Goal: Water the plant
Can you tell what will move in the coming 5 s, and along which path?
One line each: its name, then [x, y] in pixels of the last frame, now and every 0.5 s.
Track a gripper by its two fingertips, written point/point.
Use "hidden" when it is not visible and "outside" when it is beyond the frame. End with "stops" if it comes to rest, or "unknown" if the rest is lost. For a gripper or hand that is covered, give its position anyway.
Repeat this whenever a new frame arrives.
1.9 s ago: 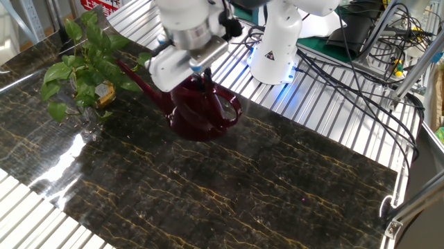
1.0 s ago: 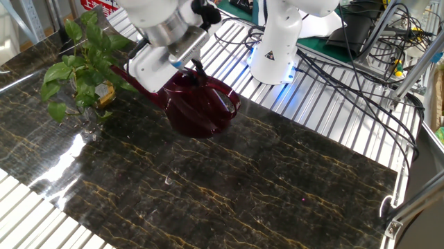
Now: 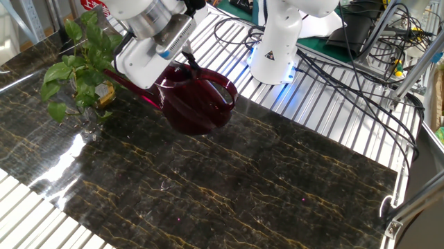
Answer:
dark red watering can: [187, 98] [187, 101] [185, 103] [185, 102] [180, 84] [175, 67] [175, 68] [176, 71] [175, 71] [173, 57] [167, 42]
gripper: [197, 72]/[194, 76] [197, 74]/[194, 78] [196, 76]/[193, 79] [197, 76]/[193, 80] [197, 72]/[194, 76] [189, 45]/[186, 49] [187, 40]/[184, 44] [187, 42]/[184, 46] [187, 43]/[184, 47] [187, 32]/[184, 35] [182, 16]/[179, 20]

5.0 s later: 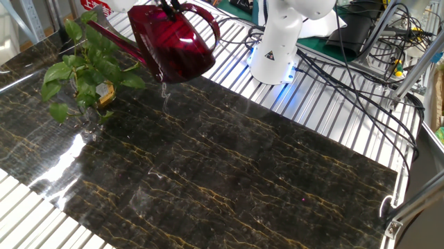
dark red watering can: [167, 42] [164, 40] [160, 39] [156, 37] stops
gripper: [182, 16]/[178, 20] [178, 13]/[175, 17] [172, 11]/[169, 15] [169, 9]/[165, 13] stops

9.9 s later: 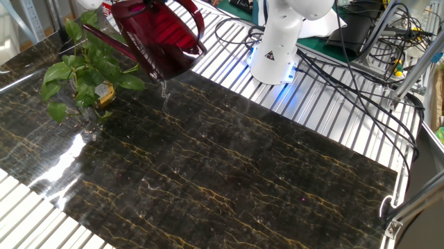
gripper: [165, 6]/[161, 10] [164, 6]/[160, 10] [164, 5]/[161, 10] [165, 5]/[161, 10] [165, 5]/[161, 10] [165, 5]/[162, 10] [165, 5]/[162, 10] [166, 5]/[162, 10] [168, 5]/[164, 10] [176, 6]/[172, 10] [176, 6]/[172, 11]

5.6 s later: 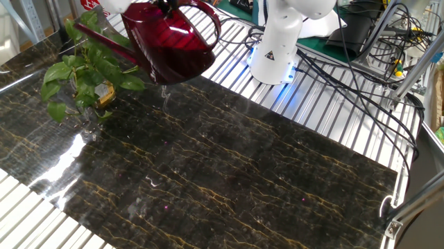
dark red watering can: [163, 42] [168, 47] [174, 55] [181, 65] [191, 80] [196, 88] [195, 94] [189, 104] [182, 120] [175, 133] [165, 138]
gripper: [177, 11]/[174, 15] [183, 16]/[181, 21] [188, 21]/[187, 25] [195, 36]/[195, 40] [202, 51]/[203, 56] [203, 54]/[204, 58] [202, 63]/[203, 68] [199, 76]/[200, 81] [196, 94]/[195, 98] [190, 111]/[189, 115] [182, 115]/[180, 119]

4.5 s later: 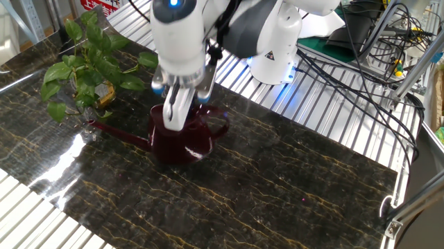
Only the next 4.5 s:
dark red watering can: [175, 133] [165, 138] [164, 135] [160, 134] [157, 135] [156, 136] stops
gripper: [191, 108]/[190, 112] [182, 116]/[180, 120] [182, 115]/[180, 119] [178, 114]/[176, 118] [174, 114]/[172, 118] stops

